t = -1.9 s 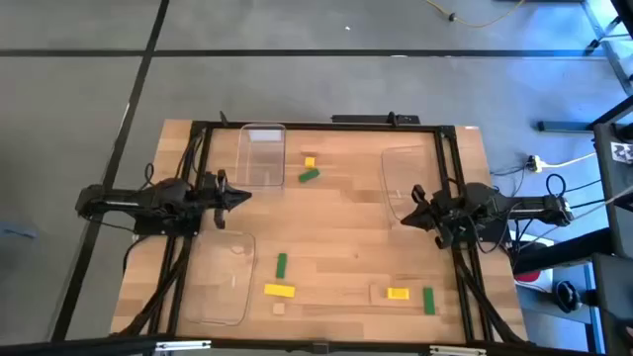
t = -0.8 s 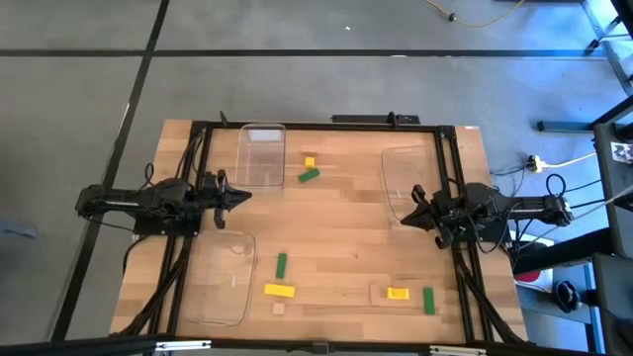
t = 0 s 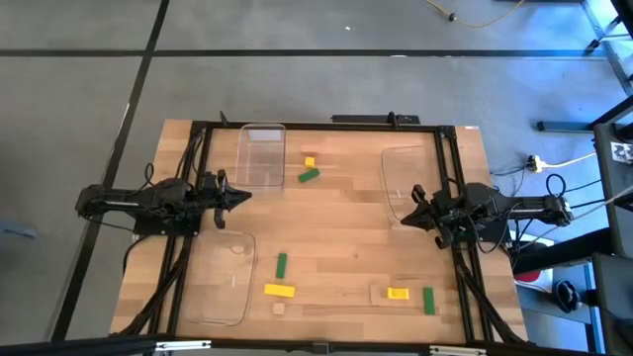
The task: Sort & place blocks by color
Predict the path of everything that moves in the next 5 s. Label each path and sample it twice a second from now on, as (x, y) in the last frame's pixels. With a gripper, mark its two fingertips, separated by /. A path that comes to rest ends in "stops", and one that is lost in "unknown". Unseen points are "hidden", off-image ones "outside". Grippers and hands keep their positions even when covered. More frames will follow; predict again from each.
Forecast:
robot's left gripper: (252, 196)/(252, 196) (252, 196)/(252, 196) (252, 196)/(252, 196) (252, 196)/(252, 196) (252, 196)/(252, 196) (252, 196)/(252, 196) (252, 196)/(252, 196) (252, 196)/(252, 196) (252, 196)/(252, 196) (252, 196)/(252, 196) (227, 170)/(227, 170)

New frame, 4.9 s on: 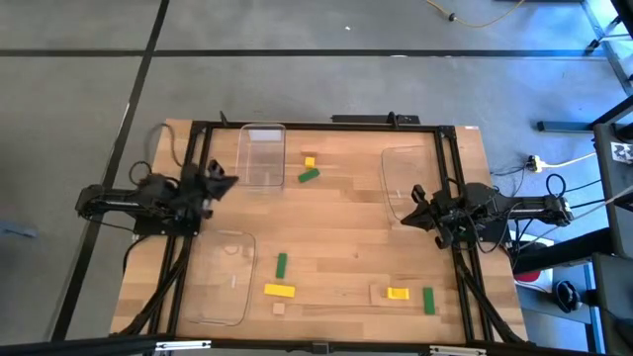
robot's left gripper: (237, 177)/(237, 177) (237, 157)/(237, 159) (293, 182)/(293, 192) (292, 235)/(281, 242) (288, 267)/(277, 270) (291, 260)/(280, 263) (293, 259)/(282, 262) (296, 262)/(286, 266) (292, 260)/(282, 264) (310, 257)/(300, 262) (329, 241)/(321, 247)

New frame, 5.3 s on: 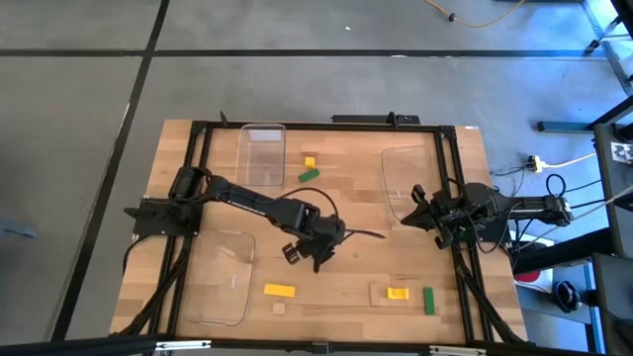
green rectangular block: hidden hidden hidden hidden hidden hidden hidden (324, 235) (335, 220) (337, 197) (309, 171)
robot's left gripper: (325, 245)/(316, 252) (326, 249)/(316, 255) (327, 245)/(314, 254) (328, 241)/(314, 248) (325, 239)/(311, 245) (321, 241)/(308, 246) (315, 242)/(309, 245) (318, 233)/(315, 237) (329, 221)/(327, 226) (337, 197)/(335, 203) (310, 177)/(310, 182)

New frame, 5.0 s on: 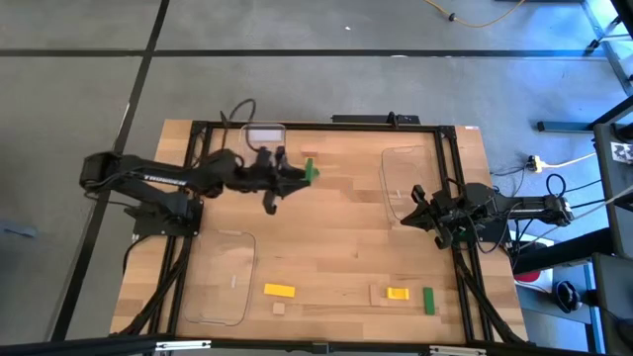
green rectangular block: (309, 171) (287, 161) (281, 151) (282, 161) (279, 168) (277, 172) hidden hidden hidden hidden (264, 167)
robot's left gripper: (310, 177)/(310, 182) (290, 167)/(289, 172) (286, 156)/(286, 161) (289, 175)/(287, 180) (278, 181)/(275, 187) (284, 174)/(283, 179) (298, 180)/(300, 185) (260, 154)/(265, 157) (262, 164)/(263, 169) (259, 165)/(260, 170) (258, 158)/(258, 169)
robot's right gripper: (401, 223)/(401, 222) (401, 223)/(401, 222) (411, 209)/(411, 208) (455, 153)/(454, 152) (402, 159)/(401, 158) (399, 204)/(396, 197) (375, 196)/(373, 186) (366, 195)/(365, 186) (360, 196)/(360, 187) (354, 192)/(355, 184) (354, 192)/(355, 183)

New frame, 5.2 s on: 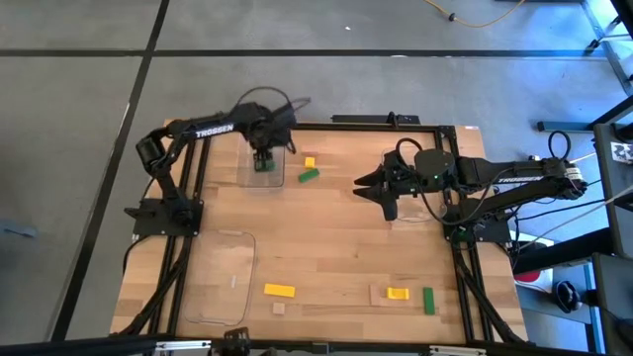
robot's left gripper: (263, 144)/(264, 155) (290, 127)/(295, 138) (282, 161)/(282, 174) (278, 158)/(278, 172) (278, 158)/(278, 171) (277, 154)/(278, 167) stops
robot's right gripper: (354, 192)/(355, 183) (355, 198)/(355, 188) (354, 196)/(353, 188) (352, 183)/(352, 174) (352, 181)/(351, 171) (357, 206)/(354, 195) (406, 265)/(408, 258) (407, 277)/(417, 274) (421, 298)/(432, 295) (423, 304)/(433, 301) (423, 303)/(433, 300)

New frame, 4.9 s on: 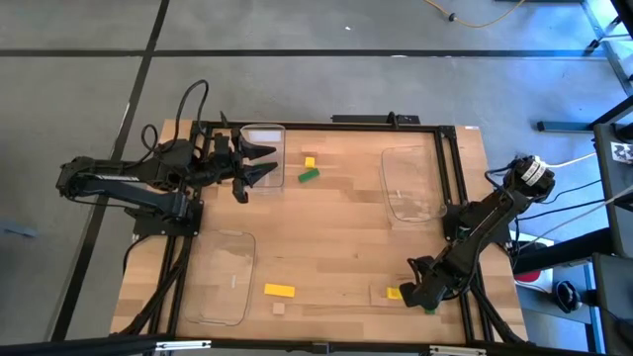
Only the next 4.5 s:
green rectangular block: (428, 301) (428, 301) (429, 301) (424, 296) (392, 265) (360, 235) (335, 196) (324, 191) (313, 187) (310, 184)
robot's left gripper: (276, 150)/(278, 163) (276, 150)/(278, 163) (276, 150)/(278, 163) (276, 150)/(278, 163) (275, 149)/(277, 162) (276, 153)/(276, 164) (278, 160)/(277, 169) (304, 186)/(304, 196) (317, 188)/(316, 199) (317, 189)/(317, 195)
robot's right gripper: (423, 303)/(433, 300) (423, 302)/(433, 299) (425, 297)/(435, 295) (423, 296)/(432, 293) (410, 279)/(415, 276) (355, 232)/(356, 227) (338, 195)/(337, 189) (315, 188)/(315, 182) (310, 186)/(310, 180) (309, 185)/(309, 178)

